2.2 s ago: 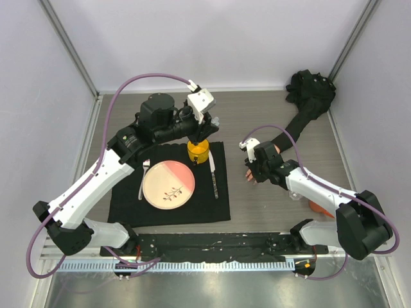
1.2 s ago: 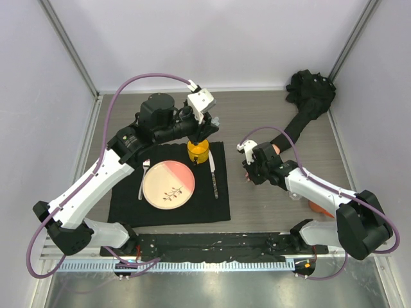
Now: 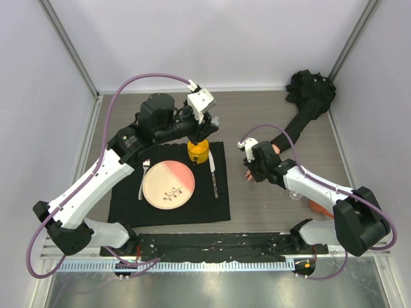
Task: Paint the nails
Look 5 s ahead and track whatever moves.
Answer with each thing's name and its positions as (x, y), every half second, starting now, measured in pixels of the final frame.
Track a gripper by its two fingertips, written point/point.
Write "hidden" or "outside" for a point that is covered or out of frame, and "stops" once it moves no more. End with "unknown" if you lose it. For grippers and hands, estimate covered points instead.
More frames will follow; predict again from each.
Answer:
clear nail polish bottle: (214, 122) (215, 123) (220, 127) (225, 129) (227, 134) (227, 138) (227, 139) (227, 139) (227, 138) (228, 137) hidden
white brush cap: hidden hidden (261, 129) (258, 118) (247, 114) (240, 121) (238, 126) (237, 129) (235, 131) (232, 133) hidden
robot's left gripper: (215, 123)/(219, 128) (215, 123)/(219, 128) (223, 129)/(226, 133) (227, 128)/(230, 133) (232, 135)/(234, 140) (231, 138)/(233, 144) (230, 139)/(232, 145) (230, 139)/(232, 145) (231, 138)/(233, 144) (231, 140)/(232, 145) (233, 141)/(235, 146)
robot's right gripper: (254, 174)/(257, 172) (256, 167)/(259, 165) (262, 136)/(266, 135) (264, 113)/(268, 112) (248, 105)/(251, 105) (242, 116)/(245, 116) (240, 121)/(243, 120) (239, 123)/(241, 123) (236, 124)/(239, 123) (230, 132)/(232, 132) (229, 131)/(233, 130)

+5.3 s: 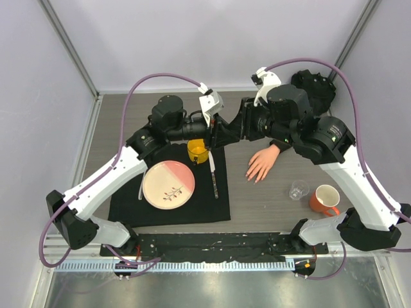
clear nail polish bottle: hidden hidden (229, 133) (226, 139) (223, 143) (223, 140) hidden hidden (226, 135) (225, 136) (220, 130)
white brush cap: hidden hidden (229, 124) (227, 129) (224, 132) (224, 128) (225, 110) (224, 109) (226, 122) (225, 125) (221, 120)
robot's left gripper: (238, 133)/(240, 138) (242, 129)/(243, 135) (236, 127)/(237, 132) (231, 140)/(230, 145) (230, 144)/(229, 149) (229, 140)/(229, 145) (227, 121)/(230, 125) (228, 119)/(230, 123) (231, 131)/(231, 136) (230, 136)/(229, 141) (225, 129)/(225, 134)
robot's right gripper: (229, 127)/(236, 125) (229, 124)/(246, 120) (230, 141)/(242, 126) (231, 131)/(235, 123) (222, 137)/(223, 130) (221, 133)/(221, 130) (221, 115)/(225, 114) (218, 114)/(236, 109) (230, 119)/(238, 113) (226, 124)/(230, 117) (236, 119)/(243, 111)

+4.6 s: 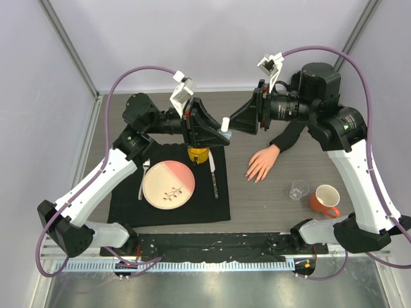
clear nail polish bottle: (225, 136) (220, 129) (220, 128) (220, 128) (220, 128) (221, 129) (219, 121) (217, 114) (218, 127) (220, 131) (220, 130)
white brush cap: (225, 125) (220, 119) (220, 117) (220, 116) (219, 116) (221, 118) (219, 112) (218, 106) (218, 119) stops
robot's left gripper: (230, 135)/(229, 140) (225, 129)/(225, 134) (226, 127)/(225, 132) (226, 126)/(225, 131) (226, 126)/(225, 131) (226, 130)/(226, 134) (222, 121)/(224, 125) (219, 116)/(222, 120) (221, 128)/(223, 132) (225, 131)/(226, 136) (225, 129)/(225, 134)
robot's right gripper: (226, 123)/(231, 117) (235, 119)/(242, 111) (222, 119)/(224, 113) (220, 116)/(221, 112) (218, 118)/(218, 115) (219, 121)/(220, 120) (217, 114)/(219, 114) (210, 125)/(226, 120) (228, 107)/(244, 99) (219, 124)/(224, 114) (216, 122)/(217, 120)

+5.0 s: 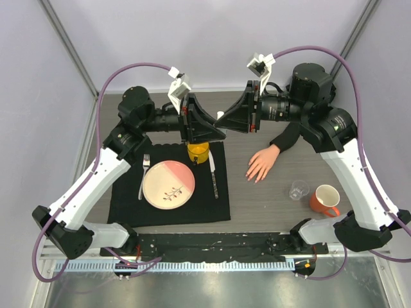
clear nail polish bottle: (220, 130) hidden (211, 117) (217, 132) (217, 133) (220, 131) (219, 121) hidden (215, 124) (220, 130) (221, 132)
white brush cap: (220, 118) hidden (213, 108) (218, 121) (218, 122) (219, 118) (220, 109) hidden (216, 115) (221, 120) (222, 119)
robot's left gripper: (225, 129)/(225, 134) (220, 122)/(221, 126) (213, 120)/(216, 123) (221, 132)/(221, 137) (222, 133)/(221, 138) (224, 131)/(224, 136) (221, 119)/(223, 123) (215, 109)/(218, 113) (219, 127)/(220, 132) (225, 132)/(224, 136) (226, 132)/(225, 136)
robot's right gripper: (216, 122)/(217, 120) (214, 115)/(218, 113) (209, 128)/(230, 120) (227, 115)/(239, 106) (218, 125)/(222, 115) (214, 121)/(215, 117) (213, 110)/(216, 108) (212, 110)/(229, 105) (224, 110)/(238, 101) (215, 132)/(221, 121) (218, 123)/(221, 117)

